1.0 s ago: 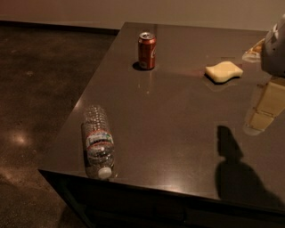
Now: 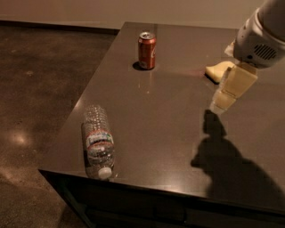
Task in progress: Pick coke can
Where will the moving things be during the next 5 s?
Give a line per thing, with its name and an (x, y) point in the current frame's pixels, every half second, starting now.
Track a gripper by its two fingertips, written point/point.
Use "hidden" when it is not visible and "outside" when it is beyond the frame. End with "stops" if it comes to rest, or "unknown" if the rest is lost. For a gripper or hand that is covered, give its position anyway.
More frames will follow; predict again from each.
red coke can: (147, 51) (147, 51) (147, 51) (147, 51) (147, 51) (147, 51) (147, 51) (147, 51) (149, 50) (152, 44) (156, 35)
robot gripper: (215, 110)/(226, 52) (188, 96)/(215, 49) (169, 82)/(199, 44) (154, 71)/(185, 39) (145, 63)/(173, 35) (136, 56)/(163, 32) (129, 52)/(155, 30) (133, 50)/(150, 34) (140, 46)/(147, 38) (144, 41)/(150, 32) (148, 33)/(154, 24)

